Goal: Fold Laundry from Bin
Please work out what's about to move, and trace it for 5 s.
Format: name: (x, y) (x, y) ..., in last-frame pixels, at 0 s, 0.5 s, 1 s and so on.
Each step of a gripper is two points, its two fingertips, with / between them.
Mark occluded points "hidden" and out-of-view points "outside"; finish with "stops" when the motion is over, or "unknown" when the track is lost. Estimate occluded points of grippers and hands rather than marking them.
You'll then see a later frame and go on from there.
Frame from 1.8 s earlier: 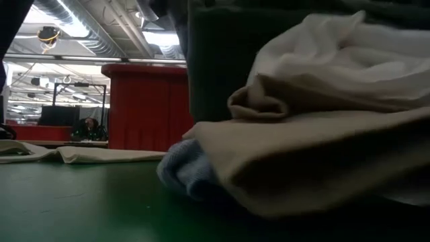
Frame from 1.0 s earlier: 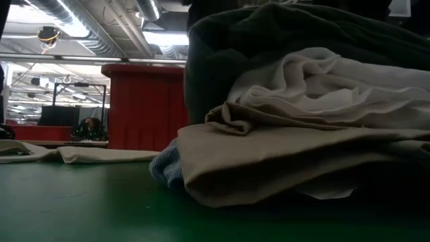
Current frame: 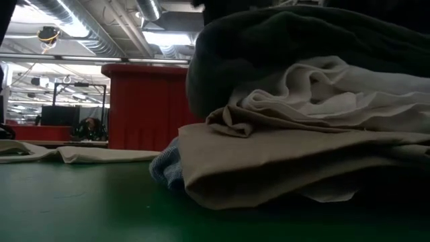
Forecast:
robot's left gripper: (265, 35)/(267, 13) outside (223, 15)/(227, 9) (203, 36)/(208, 34) (185, 64)/(191, 63) (180, 99)/(186, 100) (179, 103)/(184, 104) (172, 104)/(181, 106) (169, 129)/(178, 133) (168, 146)/(177, 150) (169, 147)/(178, 150)
robot's right gripper: (376, 74)/(365, 85) (358, 40)/(348, 54) (383, 61)/(372, 71) (383, 61)/(372, 71) (383, 61)/(372, 71) (383, 61)/(372, 71) (383, 61)/(372, 71) (383, 61)/(372, 71) (383, 61)/(372, 71) (402, 50)/(388, 62) (385, 43)/(376, 50)

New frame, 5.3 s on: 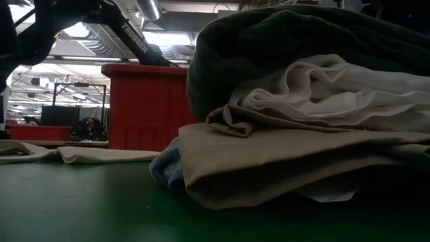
maroon garment: hidden hidden hidden hidden hidden (259, 20) (264, 16) (265, 15) (265, 15) (267, 14) (271, 12)
robot's left gripper: (172, 149)/(179, 151) (181, 150)/(181, 150) (204, 112)/(204, 112) (217, 72)/(217, 72) (238, 32)/(238, 32) outside outside outside outside outside outside
robot's right gripper: (383, 42)/(374, 49) (382, 41)/(373, 49) (380, 42)/(371, 49) (381, 43)/(372, 50) (379, 32)/(369, 39) outside/(324, 3) outside outside outside outside outside

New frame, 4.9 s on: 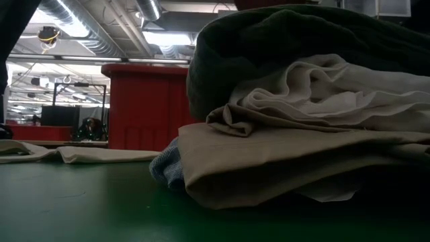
maroon garment: (270, 12) (273, 11) (277, 9) (279, 8) (286, 6) (304, 5) (328, 4) (353, 3) (370, 12) (386, 21) (381, 42)

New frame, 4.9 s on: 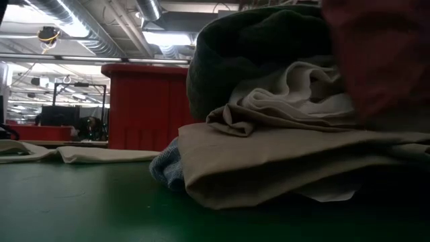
maroon garment: (382, 47) (378, 26) (374, 17) (380, 19) (383, 20) stops
robot's left gripper: outside outside (264, 22)/(264, 22) (255, 29)/(260, 22) (266, 15)/(272, 0) (272, 10)/outside (272, 12)/outside (273, 7)/outside outside outside outside
robot's right gripper: outside outside (341, 27)/(340, 27) (340, 30)/(339, 31) (369, 34)/(358, 39) (373, 27)/(356, 34) (357, 39)/(345, 48) (373, 18)/(357, 39) outside outside outside

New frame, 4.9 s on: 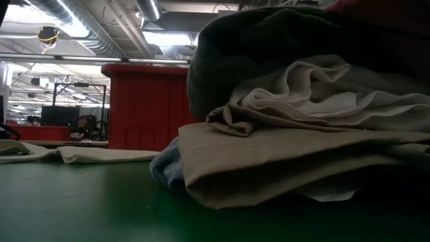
maroon garment: (383, 20) (383, 20) (383, 20) (380, 12) (380, 12) (380, 12) (380, 12) (376, 11) (371, 10) hidden hidden
robot's left gripper: outside outside outside outside outside outside outside outside outside (315, 0)/(315, 0) (289, 34)/(290, 34)
robot's right gripper: outside outside outside outside outside outside outside outside outside (361, 22)/(360, 23) (336, 42)/(335, 42)

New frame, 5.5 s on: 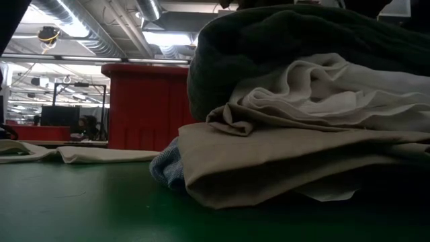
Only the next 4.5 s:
robot's left gripper: (285, 36)/(294, 35) (284, 21)/(293, 19) outside (279, 45)/(282, 44) (261, 83)/(262, 83) (275, 38)/(275, 38) (281, 12)/(281, 12) (270, 31)/(274, 31) (279, 20)/(284, 18) (264, 69)/(268, 70)
robot's right gripper: (338, 44)/(338, 44) (346, 39)/(343, 45) (356, 37)/(352, 44) (334, 41)/(333, 44) (326, 72)/(325, 70) (329, 28)/(328, 31) outside/(347, 9) (358, 19)/(352, 26) (356, 45)/(350, 48) (360, 73)/(354, 73)

